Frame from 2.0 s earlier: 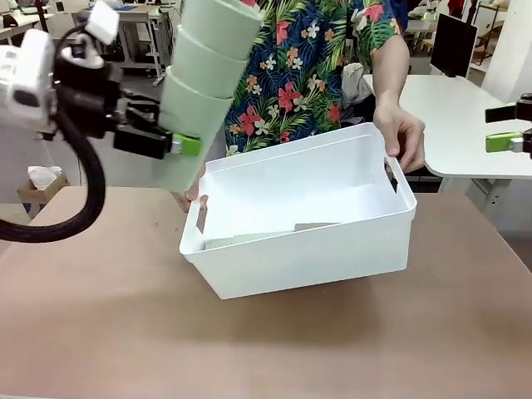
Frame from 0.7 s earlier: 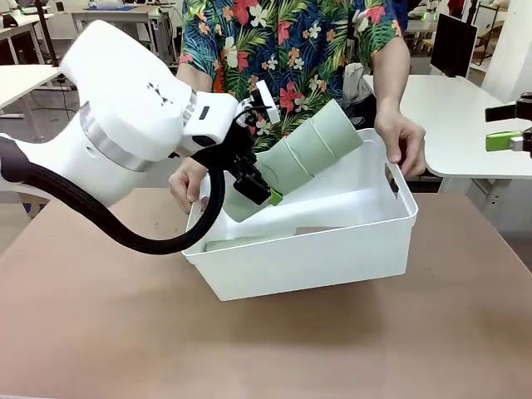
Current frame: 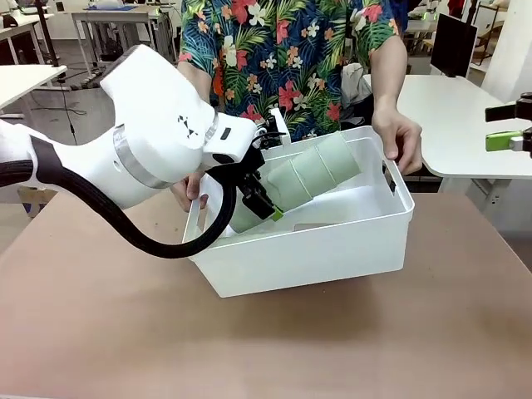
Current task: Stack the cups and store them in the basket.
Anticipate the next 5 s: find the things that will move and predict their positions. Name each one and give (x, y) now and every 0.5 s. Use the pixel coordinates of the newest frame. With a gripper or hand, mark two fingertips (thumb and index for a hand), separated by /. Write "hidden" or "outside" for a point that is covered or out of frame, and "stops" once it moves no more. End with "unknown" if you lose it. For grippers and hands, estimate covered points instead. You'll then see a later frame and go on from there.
stack of pale green cups: (295, 181) (297, 190) (298, 199) (292, 211) (288, 223) (280, 215) (273, 207) (269, 202) (271, 200) (275, 192) (277, 181)
white plastic basket: (301, 213) (304, 213) (309, 214) (310, 216) (308, 218) (302, 212) (296, 206) (292, 202) (294, 200) (299, 192) (301, 169)
hand on the left: (192, 197)/(188, 211) (198, 199)/(193, 212) (204, 200)/(199, 214) (204, 202)/(199, 216) (203, 202)/(198, 214) (197, 183)/(191, 197) (191, 164)/(185, 179) (188, 152)/(182, 168) (190, 153)/(184, 168) (195, 145)/(191, 161) (205, 124)/(200, 139)
hand on the right: (391, 157)/(400, 172) (394, 158)/(403, 173) (399, 160)/(407, 175) (399, 166)/(407, 181) (397, 167)/(406, 182) (396, 169)/(404, 184) (395, 171)/(402, 185) (394, 170)/(401, 184) (395, 165)/(402, 179) (397, 157)/(405, 170) (393, 135)/(400, 146)
robot's left gripper: (280, 217)/(271, 192) (280, 223)/(270, 197) (283, 230)/(274, 205) (288, 228)/(277, 200) (293, 213)/(281, 185) (246, 160)/(240, 138) (92, 103)/(107, 90) (42, 111)/(68, 94) stops

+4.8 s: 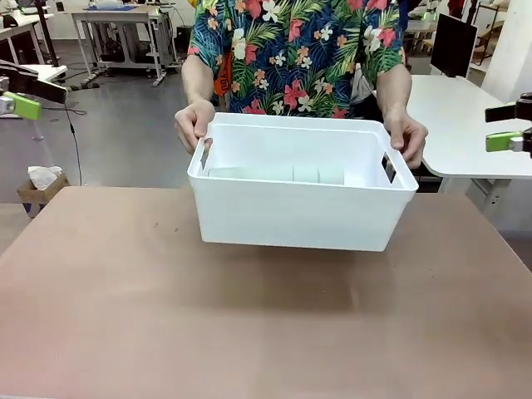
white plastic basket: (301, 181) (300, 150) (298, 134) (313, 121) (339, 111) (379, 95) (419, 75) (438, 87) (456, 98) (462, 101) (462, 101)
hand on the left: (200, 135)/(196, 150) (211, 108)/(206, 121) (218, 97)/(214, 109) (246, 91)/(245, 104) (287, 89)/(291, 104) (353, 81)/(360, 93) (417, 69)/(422, 78) (447, 82)/(451, 91) (474, 93)/(477, 103) (480, 97)/(482, 105) (465, 103)/(466, 112)
hand on the right: (397, 147)/(405, 160) (386, 116)/(393, 126) (371, 104)/(378, 114) (372, 89)/(379, 97) (381, 74)/(389, 76) (400, 57)/(408, 58) (411, 38)/(422, 40) (421, 53)/(431, 55) (431, 67)/(440, 69) (434, 71)/(444, 73) (416, 73)/(423, 75)

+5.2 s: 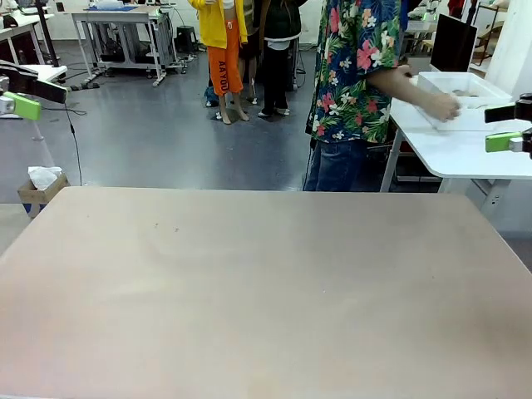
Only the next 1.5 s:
hand on the left: (458, 106)/(458, 115) (414, 122)/(413, 131) (370, 138)/(367, 147) (344, 147)/(340, 157)

